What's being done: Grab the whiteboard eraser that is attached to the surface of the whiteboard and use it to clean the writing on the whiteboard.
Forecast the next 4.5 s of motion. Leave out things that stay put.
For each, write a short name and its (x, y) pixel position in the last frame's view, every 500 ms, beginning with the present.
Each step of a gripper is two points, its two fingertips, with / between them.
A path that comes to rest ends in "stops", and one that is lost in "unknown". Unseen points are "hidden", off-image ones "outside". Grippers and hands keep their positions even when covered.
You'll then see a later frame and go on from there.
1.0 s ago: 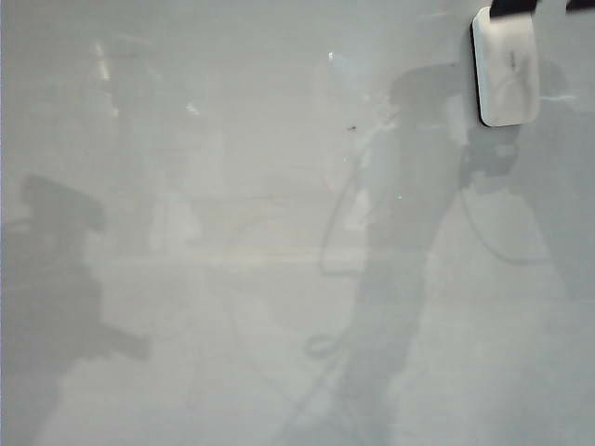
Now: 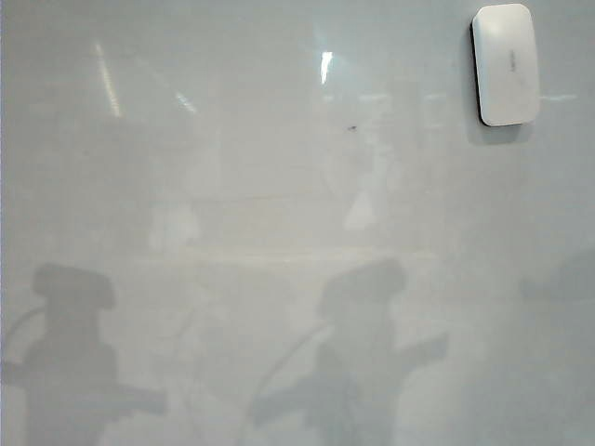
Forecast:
robot's left gripper: outside (9, 223)/(9, 223) (9, 225)/(9, 225) (9, 225)/(9, 225) (9, 225)/(9, 225) (9, 225)/(9, 225) (9, 225)/(9, 225) outside outside outside

